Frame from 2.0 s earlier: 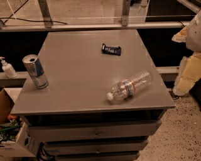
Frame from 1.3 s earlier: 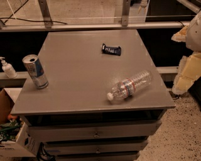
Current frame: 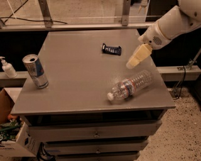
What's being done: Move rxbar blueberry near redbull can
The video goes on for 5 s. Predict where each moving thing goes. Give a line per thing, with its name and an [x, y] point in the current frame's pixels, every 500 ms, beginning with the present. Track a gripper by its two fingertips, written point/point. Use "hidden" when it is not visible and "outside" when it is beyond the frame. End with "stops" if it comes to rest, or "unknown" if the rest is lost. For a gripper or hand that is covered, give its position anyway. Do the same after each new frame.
dark blue rxbar blueberry: [111, 50] [111, 50] [111, 50] [111, 50] [111, 50] [111, 50] [111, 50] [111, 50] [111, 50] [109, 49] [104, 46]
robot gripper: [129, 66]/[139, 39] [118, 63]/[129, 39] [116, 64]/[127, 40] [111, 64]/[122, 38] [108, 59]/[121, 35] [106, 58]/[121, 35] [105, 58]/[122, 37] [106, 55]/[117, 42] [108, 52]/[111, 48] [106, 51]/[109, 47] [101, 48]/[104, 43]

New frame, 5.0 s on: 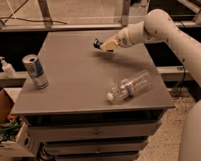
dark blue rxbar blueberry: [104, 46] [96, 46] [88, 49] [86, 52] [83, 59] [74, 67] [66, 73] [63, 77] [62, 80] stops
robot gripper: [101, 48]/[104, 43] [93, 48]/[96, 42] [85, 52]/[89, 44] [84, 55]/[87, 47] [80, 62]/[84, 53] [72, 71]/[74, 61] [64, 77]/[66, 67] [61, 81]/[63, 71] [60, 84]/[62, 74] stops

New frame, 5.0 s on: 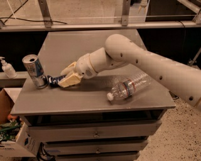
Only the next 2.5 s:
robot gripper: [59, 84]/[61, 74] [61, 87]/[64, 69] [63, 95]/[69, 62] [68, 89]/[74, 55] [76, 75]/[84, 41] [81, 65]/[90, 30]

